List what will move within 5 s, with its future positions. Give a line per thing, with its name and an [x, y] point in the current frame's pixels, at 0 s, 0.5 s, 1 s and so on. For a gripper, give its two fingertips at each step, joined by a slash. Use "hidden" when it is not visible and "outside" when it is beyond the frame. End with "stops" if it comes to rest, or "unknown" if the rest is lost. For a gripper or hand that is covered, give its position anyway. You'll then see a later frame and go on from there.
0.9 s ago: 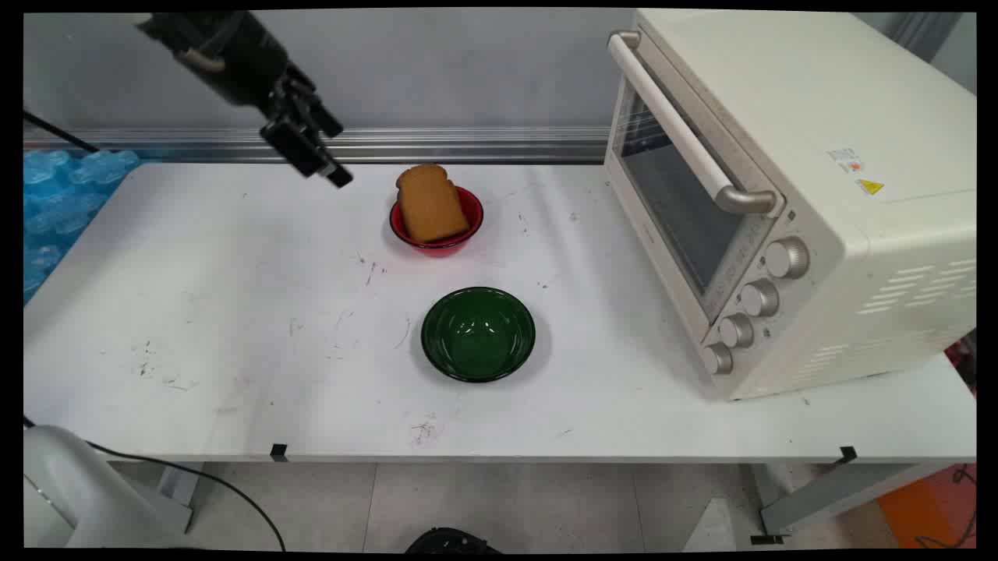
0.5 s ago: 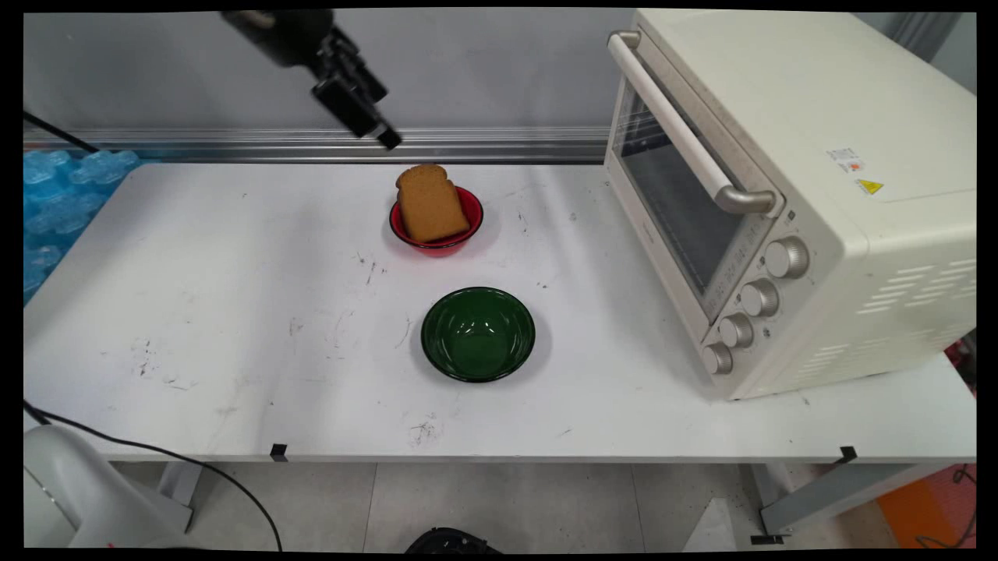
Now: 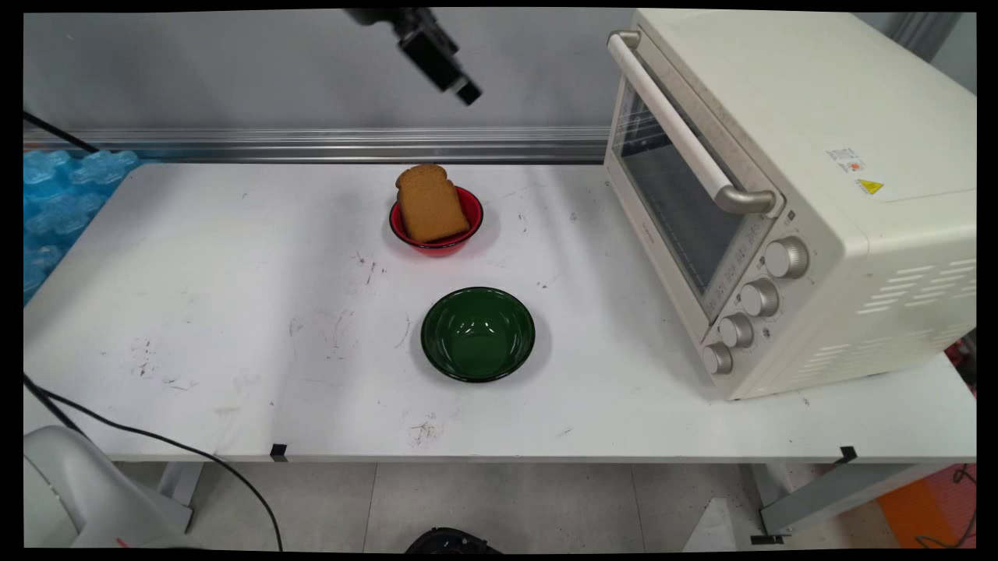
toaster oven door: [686, 182] [686, 182] [686, 182] [686, 182] [686, 182] [686, 182] [685, 182] [678, 184] [664, 190] [648, 198] [632, 206]
black robot gripper: [469, 101]/[474, 95] [548, 66]/[553, 60] [614, 51]/[619, 45] [654, 57]/[659, 51] [665, 71]/[671, 65] [673, 86]/[679, 80] [671, 102]/[677, 96] [660, 111]/[667, 105] [641, 129]/[647, 122] [612, 149]/[618, 143] [585, 170]/[591, 164]

